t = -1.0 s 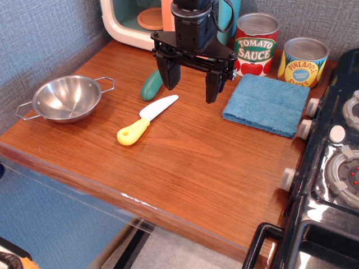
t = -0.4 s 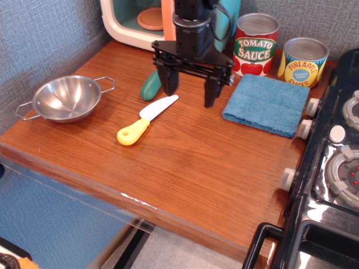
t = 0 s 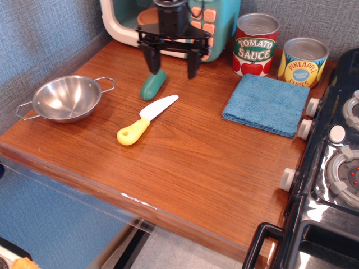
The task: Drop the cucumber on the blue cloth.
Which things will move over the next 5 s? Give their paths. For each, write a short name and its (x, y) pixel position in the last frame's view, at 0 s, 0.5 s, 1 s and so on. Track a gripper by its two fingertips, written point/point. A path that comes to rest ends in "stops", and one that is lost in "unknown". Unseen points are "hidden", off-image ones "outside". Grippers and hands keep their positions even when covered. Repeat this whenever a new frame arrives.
green toy cucumber: (153, 85) (153, 85) (153, 85) (150, 76) (166, 57) (201, 56) (228, 72) (255, 87) (261, 90) stops
black robot gripper: (155, 73)/(191, 78) (137, 75)/(173, 78) (134, 86)/(168, 89) (138, 79)/(162, 82) (155, 60)/(177, 62) (189, 55)/(214, 57) (215, 63)/(247, 65) (241, 70)/(280, 73) (242, 61)/(287, 65) (205, 72)/(249, 81) (184, 94)/(223, 105)

